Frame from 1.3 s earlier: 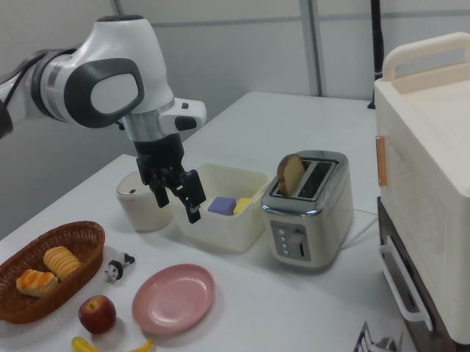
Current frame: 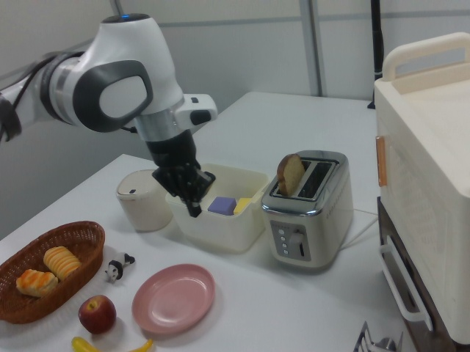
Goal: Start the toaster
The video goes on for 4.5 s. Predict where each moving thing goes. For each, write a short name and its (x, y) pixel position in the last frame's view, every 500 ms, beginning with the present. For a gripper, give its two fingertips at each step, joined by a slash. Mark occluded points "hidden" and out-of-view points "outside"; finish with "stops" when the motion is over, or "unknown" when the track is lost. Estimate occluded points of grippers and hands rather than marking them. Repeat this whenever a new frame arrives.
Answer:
toaster lever: (296, 241) (296, 241) (296, 241) (297, 243) (300, 252) (303, 255) (303, 250) (300, 243) stops
gripper: (198, 214)/(197, 214) (247, 218)/(247, 218) (277, 228)/(277, 228) (294, 239)/(293, 239) (302, 257)/(302, 257) (304, 258)/(304, 258) (303, 254)/(303, 254) (257, 233)/(257, 233) (211, 220)/(211, 220) (203, 205)/(202, 205)

